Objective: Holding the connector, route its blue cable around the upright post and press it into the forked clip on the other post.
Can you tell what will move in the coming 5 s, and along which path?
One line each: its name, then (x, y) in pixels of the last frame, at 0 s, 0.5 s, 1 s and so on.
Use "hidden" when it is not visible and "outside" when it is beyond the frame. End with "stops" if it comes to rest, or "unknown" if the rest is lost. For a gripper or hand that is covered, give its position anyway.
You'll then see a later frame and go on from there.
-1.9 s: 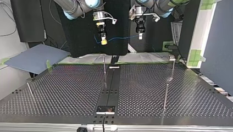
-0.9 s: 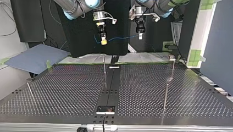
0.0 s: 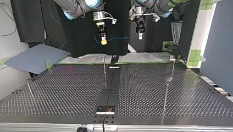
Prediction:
robot's right gripper: (104, 42) (104, 42) (104, 42) (104, 42) (104, 42) (104, 42) (104, 42) (104, 42) (104, 42) (104, 42) (108, 35)

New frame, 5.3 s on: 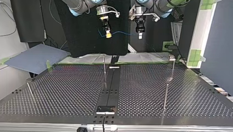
blue cable with connector: (118, 33) (118, 33) (118, 33) (119, 38) (117, 43) (120, 49) (126, 57) (133, 64) (138, 73) (142, 80) (144, 85)
robot's left gripper: (140, 38) (140, 38) (140, 38) (142, 45) (146, 52) (150, 55) (161, 63) (178, 73) (187, 85) (185, 95) (196, 101)
robot's right gripper: (109, 35) (109, 35) (109, 35) (109, 41) (99, 42) (99, 49) (102, 56) (102, 63) (104, 70) (109, 77) (111, 85)

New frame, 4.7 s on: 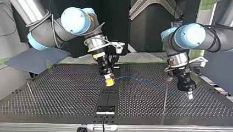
blue cable with connector: (143, 83) (144, 87) (145, 91) (145, 93) (144, 92) (143, 91) (142, 89) (139, 85) (137, 82) (133, 80) (128, 78)
robot's left gripper: (191, 97) (191, 102) (189, 105) (188, 104) (187, 106) (180, 103) (176, 99) (173, 97) (171, 96) stops
robot's right gripper: (110, 80) (111, 90) (111, 97) (113, 94) (112, 92) (113, 88) (116, 78) (115, 73) (111, 68) (104, 63) (94, 59)

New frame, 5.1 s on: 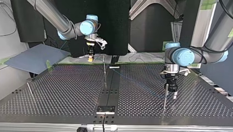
blue cable with connector: (127, 77) (125, 75) (125, 68) (127, 63) (129, 65) (131, 66) (132, 67) (131, 66) (133, 63) (134, 62) (135, 62)
robot's right gripper: (91, 59) (79, 54) (80, 43) (83, 34) (85, 39) (88, 43) (89, 44) (90, 37) (90, 32) (89, 35) (88, 39)

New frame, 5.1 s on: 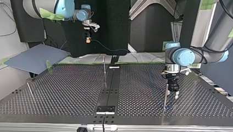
robot's left gripper: (173, 95) (173, 95) (173, 95) (174, 94) (174, 92) (171, 92) (176, 87) (188, 89) (198, 99) (189, 93) (179, 84)
robot's right gripper: (89, 40) (88, 45) (84, 49) stops

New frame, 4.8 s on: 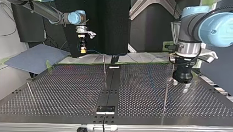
robot's left gripper: (181, 87) (178, 80) (178, 76) (177, 77) (178, 79) (171, 78) (159, 80) (145, 74) (139, 73) (145, 73) (149, 75)

